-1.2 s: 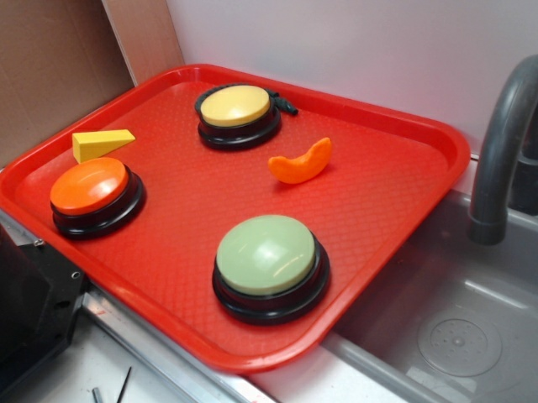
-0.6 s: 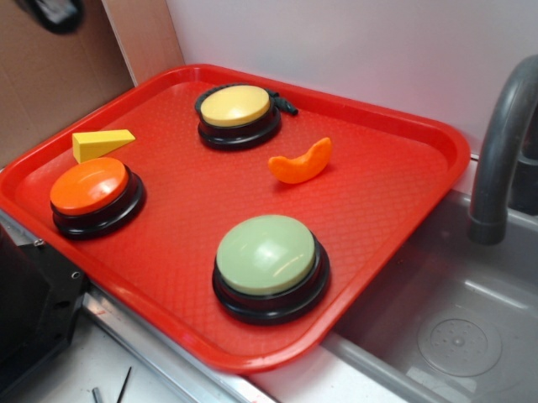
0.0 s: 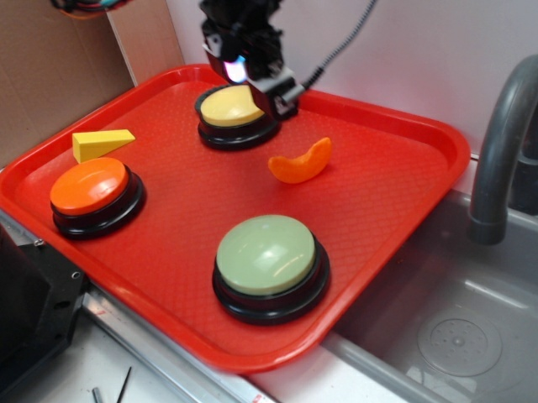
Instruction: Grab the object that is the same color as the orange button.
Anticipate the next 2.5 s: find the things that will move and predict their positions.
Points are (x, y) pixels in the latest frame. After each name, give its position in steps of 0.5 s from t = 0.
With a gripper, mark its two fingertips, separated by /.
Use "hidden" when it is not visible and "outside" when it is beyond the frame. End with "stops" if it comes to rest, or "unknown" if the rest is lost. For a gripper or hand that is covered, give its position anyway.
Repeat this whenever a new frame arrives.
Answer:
orange toy fruit slice: (301, 165) (301, 165) (301, 165) (301, 165) (288, 164) (241, 88)
robot's right gripper: (248, 88)/(282, 117) (277, 126)/(311, 162) (296, 155)/(329, 193) (284, 177)/(314, 214) (285, 187)/(302, 207) (245, 119)/(262, 137)

